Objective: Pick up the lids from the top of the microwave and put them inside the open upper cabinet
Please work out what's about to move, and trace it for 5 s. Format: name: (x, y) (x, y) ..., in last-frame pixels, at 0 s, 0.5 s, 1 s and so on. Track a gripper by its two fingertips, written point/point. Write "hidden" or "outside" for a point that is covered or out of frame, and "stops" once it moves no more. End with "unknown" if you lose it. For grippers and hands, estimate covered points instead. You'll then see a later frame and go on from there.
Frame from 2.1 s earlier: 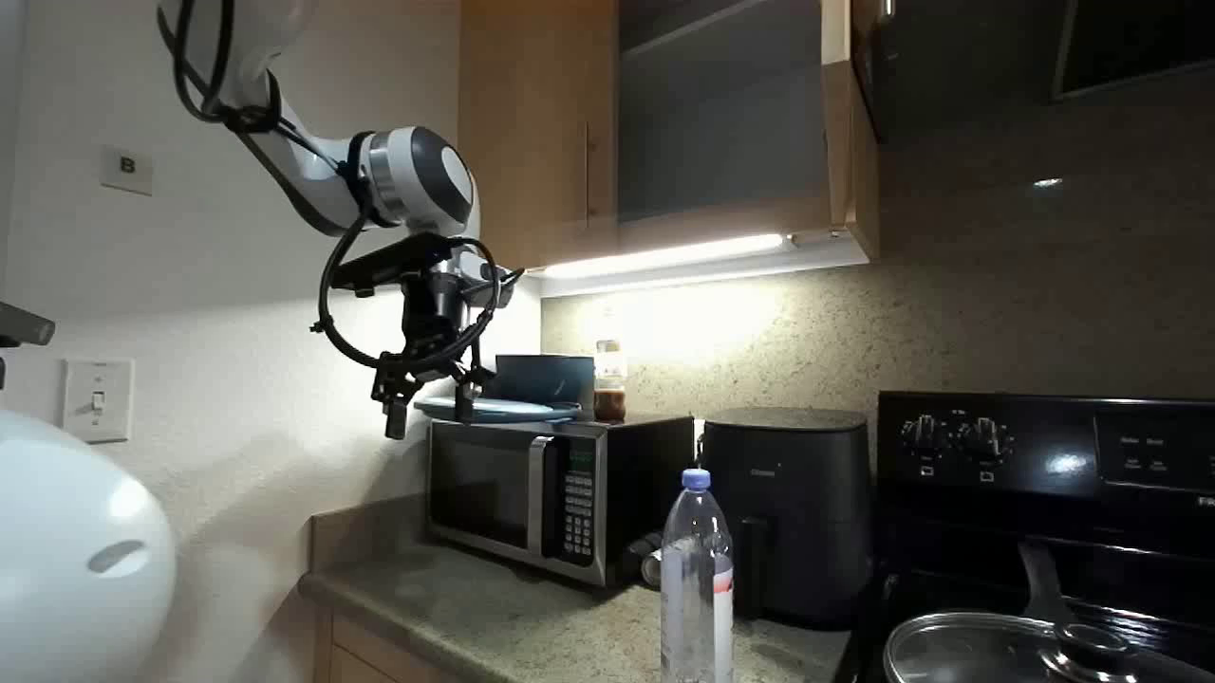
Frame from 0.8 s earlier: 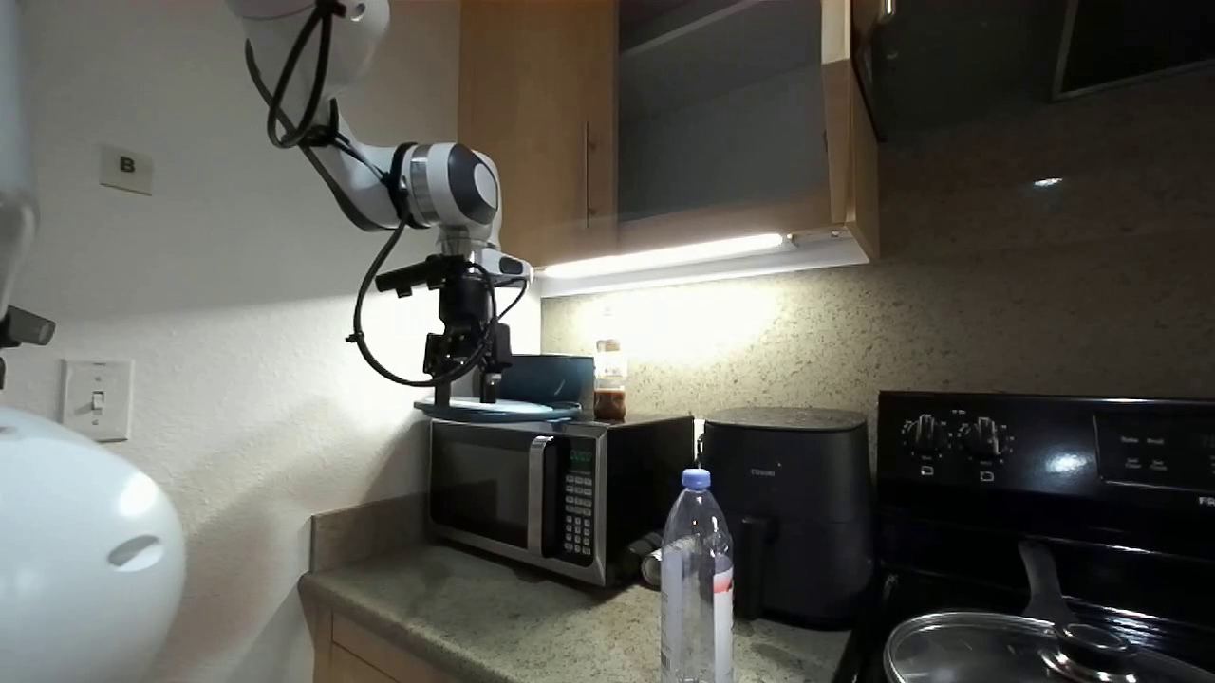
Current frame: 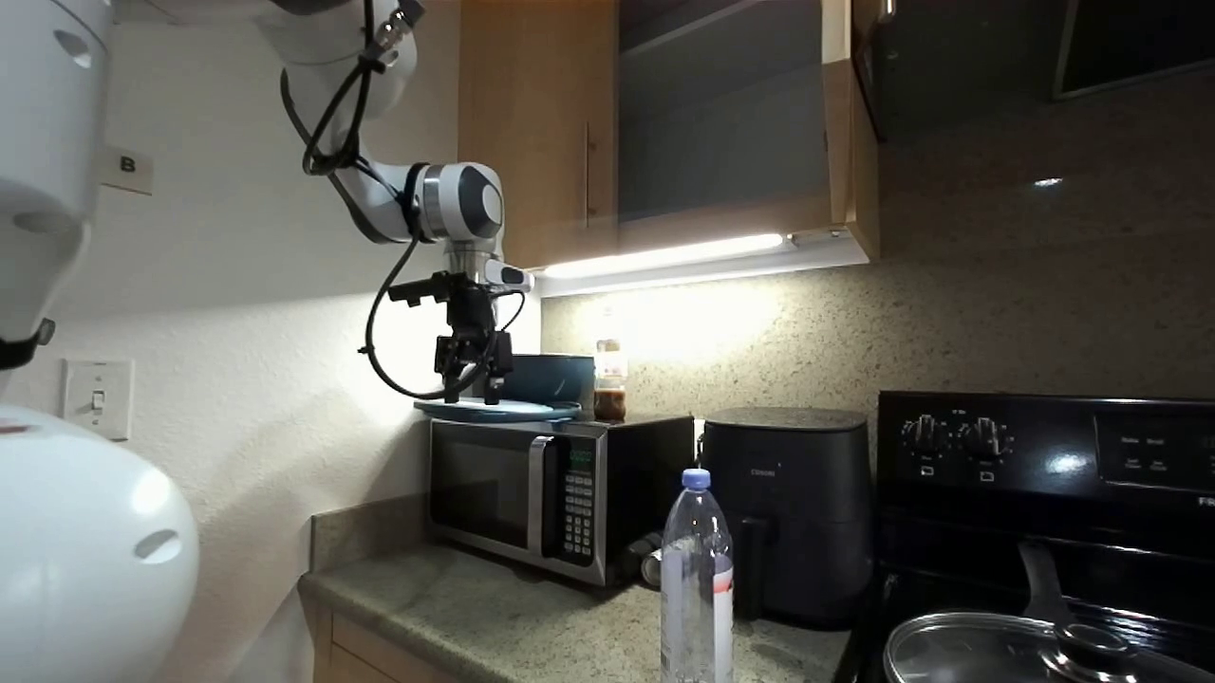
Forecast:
gripper: (492, 406)/(455, 405) (486, 416)/(455, 412) (479, 413)/(453, 401) (482, 409)/(463, 395) (474, 406)/(459, 387) (446, 423)/(439, 401) (441, 423)/(437, 402) (437, 417)/(436, 406) (445, 402)/(445, 401) stops

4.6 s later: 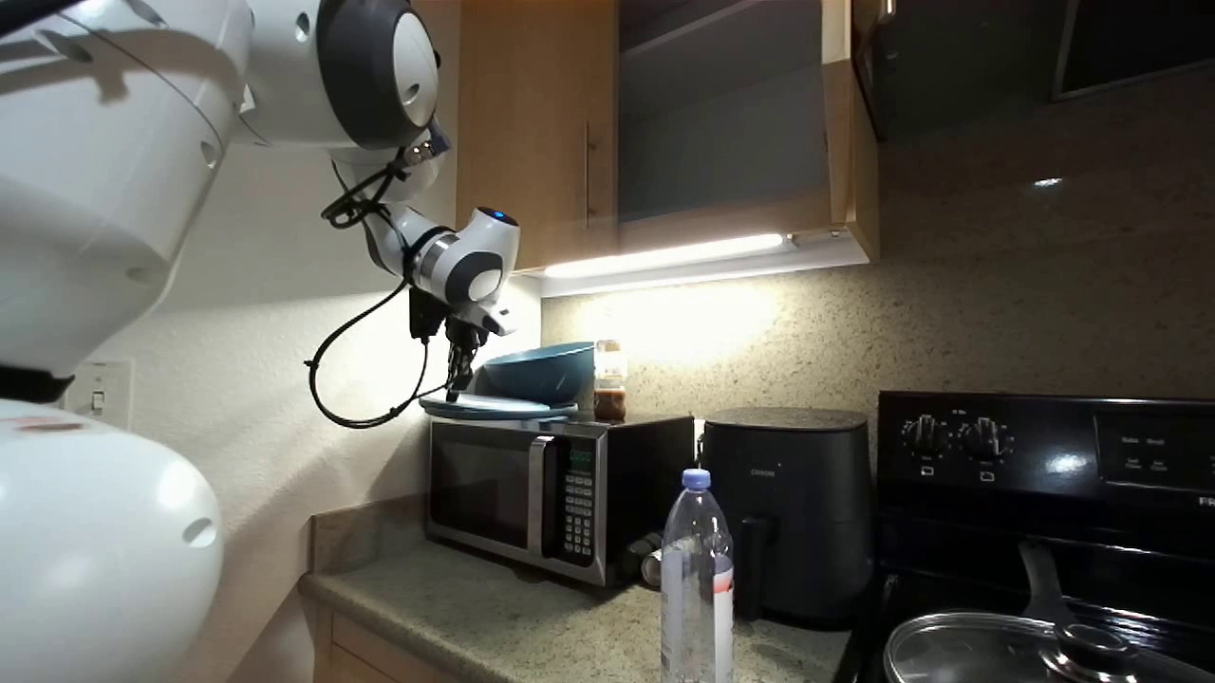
gripper: (452, 401)/(451, 392) (447, 411)/(446, 388) (456, 410)/(461, 383) (460, 396)/(469, 370) (463, 396)/(475, 370) (463, 444)/(484, 415) (474, 451)/(498, 416) (483, 412)/(494, 372) (466, 405)/(478, 367) (452, 413)/(467, 376) (429, 430)/(453, 394)

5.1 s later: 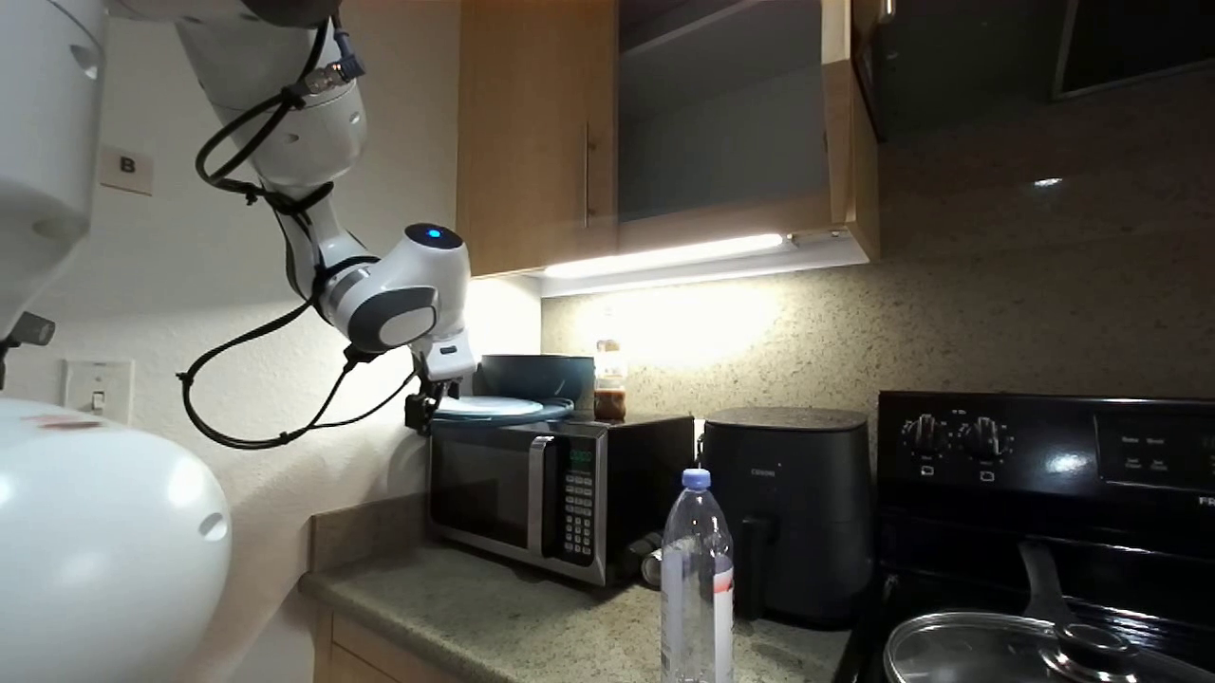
large clear lid with blue rim: (490, 412) (491, 409) (497, 404) (501, 396) (500, 380) (495, 369) (488, 360) (493, 340) (504, 312) (516, 285) (542, 262)
small clear lid with light blue rim: (477, 406) (478, 405) (485, 401) (489, 397) (487, 382) (481, 372) (475, 364) (480, 345) (491, 319) (502, 294) (527, 273)
gripper: (425, 435)/(452, 400) (454, 437)/(468, 399) (469, 426)/(474, 393) (475, 407)/(477, 392) (479, 370)/(479, 365) (473, 347)/(473, 344) (473, 349)/(473, 346) (447, 310)/(447, 308) (448, 280)/(448, 279) (480, 272)/(479, 271) (502, 259)/(502, 257)

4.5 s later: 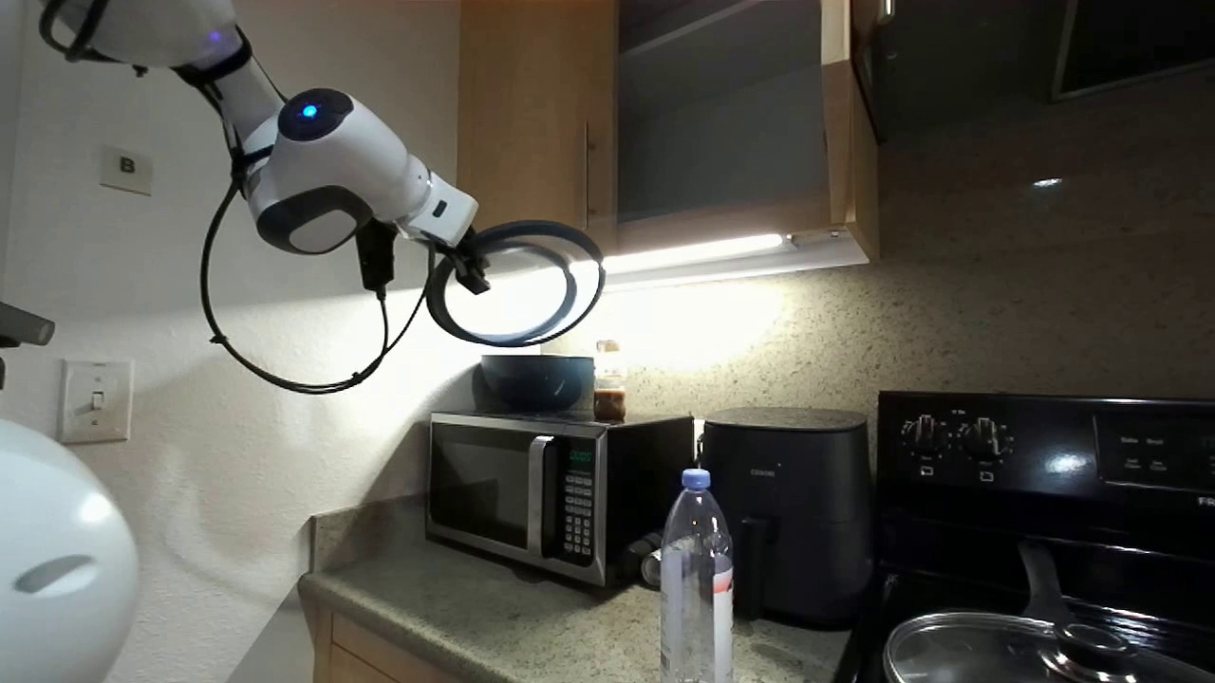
large clear lid with blue rim: (516, 283) (543, 260) (571, 238) (600, 211) (641, 163) (641, 117) (616, 72) (604, 29) (674, 5) (685, 7) (690, 37)
small clear lid with light blue rim: (503, 292) (529, 271) (555, 250) (583, 225) (622, 184) (623, 139) (598, 92) (586, 48) (655, 22) (665, 24) (669, 51)
gripper: (484, 269)/(484, 267) (502, 260)/(501, 258) (497, 263)/(496, 261) (551, 204)/(551, 202) (587, 155)/(587, 153) (551, 103)/(551, 102) (550, 38)/(549, 36) (541, 30)/(541, 29) outside outside (623, 18)/(623, 17)

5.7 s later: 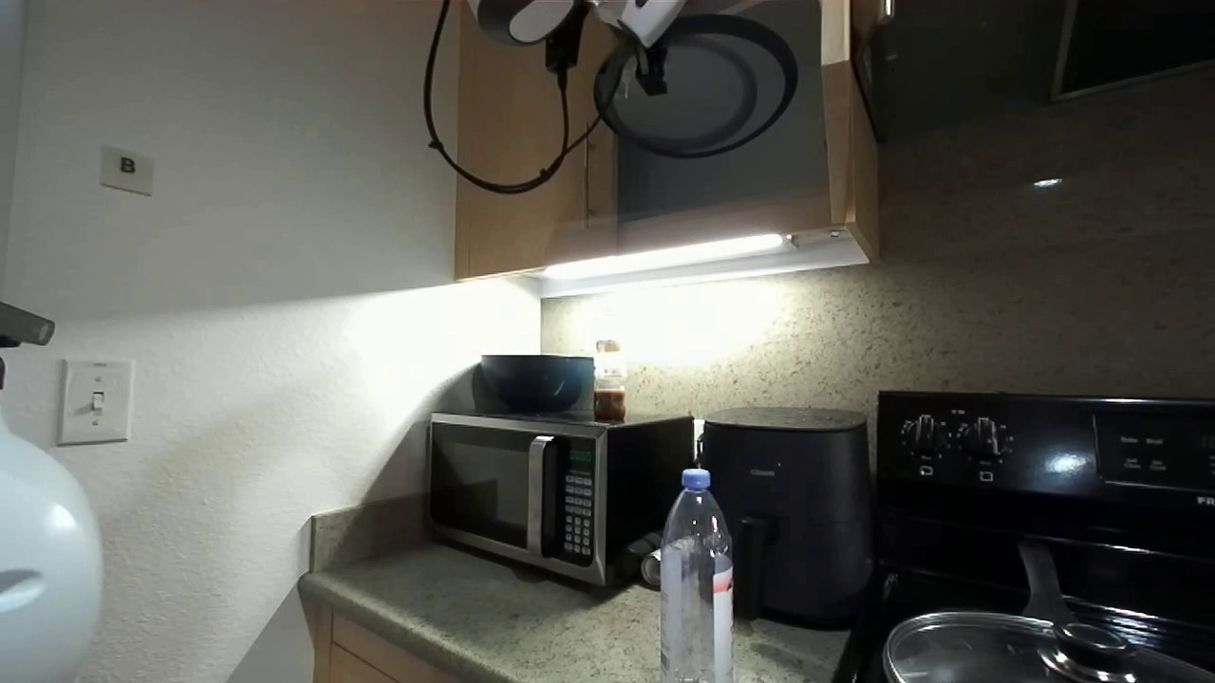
large clear lid with blue rim: (697, 85) (709, 120) (722, 154) (728, 177) (724, 185) (720, 203) (726, 201) stops
small clear lid with light blue rim: (678, 95) (691, 127) (705, 159) (711, 180) (710, 189) (707, 205) (713, 203) stops
gripper: (665, 62)/(665, 61) (681, 109)/(681, 108) (705, 149)/(705, 148) (710, 154)/(710, 153) (709, 168)/(710, 167) (714, 208)/(720, 189) (718, 195)/(727, 155) (730, 154)/(735, 107) (732, 144)/(739, 96) (710, 127)/(716, 75) (702, 126)/(708, 73)

